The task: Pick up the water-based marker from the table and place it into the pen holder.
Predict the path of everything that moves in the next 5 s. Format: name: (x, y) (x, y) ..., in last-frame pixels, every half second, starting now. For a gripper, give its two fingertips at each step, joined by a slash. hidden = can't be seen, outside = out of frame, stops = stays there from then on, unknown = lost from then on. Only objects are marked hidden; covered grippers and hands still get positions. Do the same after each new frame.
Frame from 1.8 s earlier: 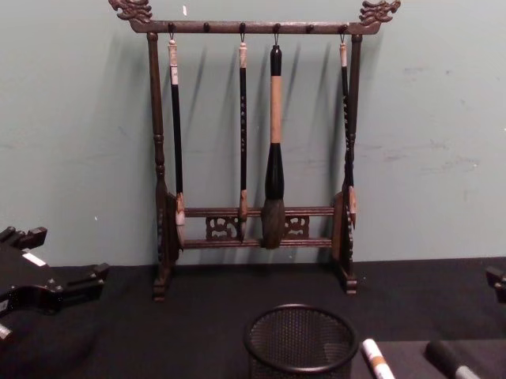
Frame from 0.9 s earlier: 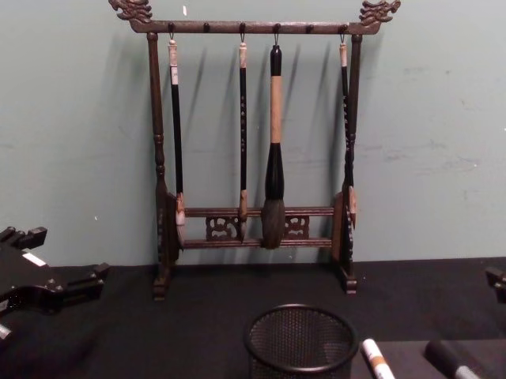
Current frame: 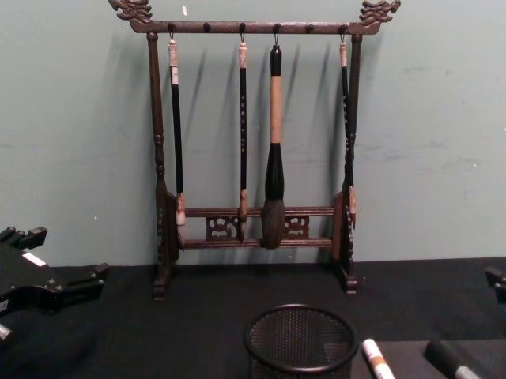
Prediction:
black and silver marker: (466, 377) (466, 377) (466, 377) (466, 377) (466, 377) (466, 377) (466, 377) (466, 377) (466, 376) (466, 370) (466, 365)
robot's right gripper: (494, 275)/outside (494, 275)/outside (486, 282)/outside (464, 302)/outside (445, 337)/(494, 309) (434, 358)/(482, 330) (430, 374)/(477, 345) outside/(478, 354) outside/(475, 354) (442, 373)/(465, 359) (449, 368)/(461, 361)

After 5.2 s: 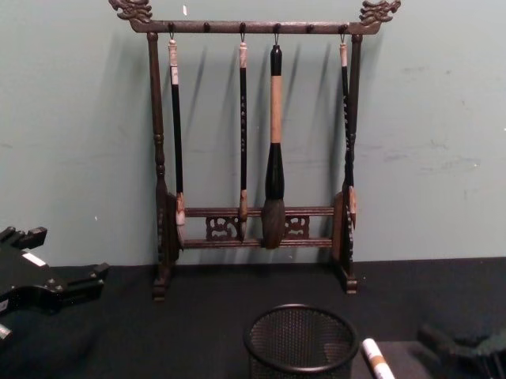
black and silver marker: (466, 362) (437, 272) (404, 204) (363, 230) (322, 256) (296, 275) (284, 284) (290, 301) (304, 325) (310, 335) (311, 335)
robot's right gripper: (447, 354)/(459, 347) (431, 232)/(445, 226) (369, 161)/(384, 156) (313, 196)/(328, 190) (284, 221)/(298, 215) (267, 239)/(282, 232) (251, 252)/(266, 245) (248, 252)/(269, 242) (233, 258)/(281, 235) (248, 249)/(306, 223) (337, 218)/(394, 199)

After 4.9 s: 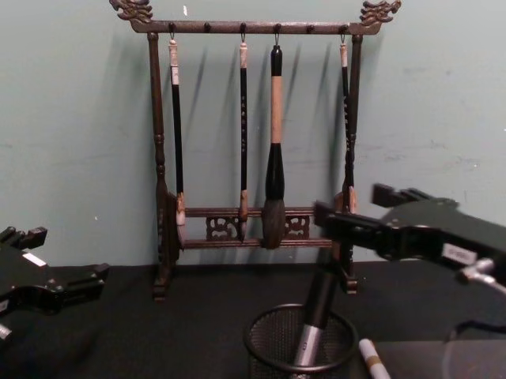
white marker with gold band: (383, 377) (383, 377) (383, 377) (383, 377) (383, 377) (383, 377) (383, 377) (383, 377) (388, 377) (391, 377) (398, 362)
robot's right gripper: (319, 212)/(375, 193) (383, 269)/(439, 247) (385, 339)/(438, 310) (360, 360)/(413, 331) (350, 370)/(402, 340) outside/(404, 349) outside/(404, 350) (354, 377)/(401, 351) (367, 370)/(390, 357) (375, 366)/(385, 361) (375, 366)/(385, 360)

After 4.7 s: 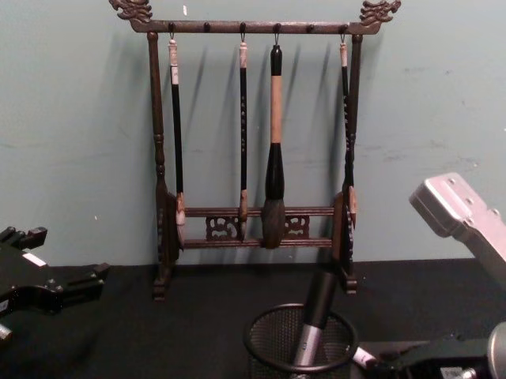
white marker with gold band: (392, 377) (402, 352) (406, 309) (394, 250) (353, 235) (314, 250) (297, 264) (284, 272) (276, 282) (272, 310) (272, 335)
robot's right gripper: (375, 366)/(385, 361) (374, 354)/(384, 349) (373, 275)/(383, 271) (371, 211)/(382, 208) (332, 185)/(342, 183) (288, 211)/(299, 207) (271, 224)/(282, 220) (257, 234)/(268, 230) (250, 241)/(262, 236) (242, 243)/(267, 233) (227, 249)/(279, 227)

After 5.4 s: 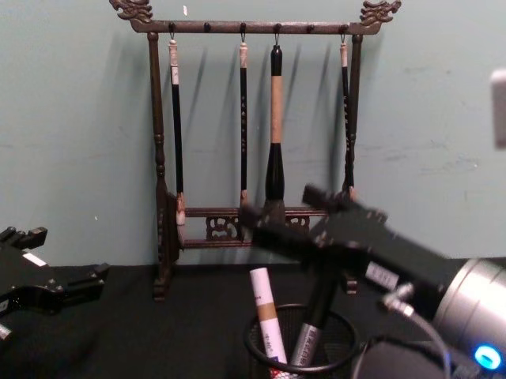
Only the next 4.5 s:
robot's right gripper: (245, 216)/(306, 194) (353, 152)/(414, 137) (423, 242)/(484, 220) (436, 279)/(497, 256) stops

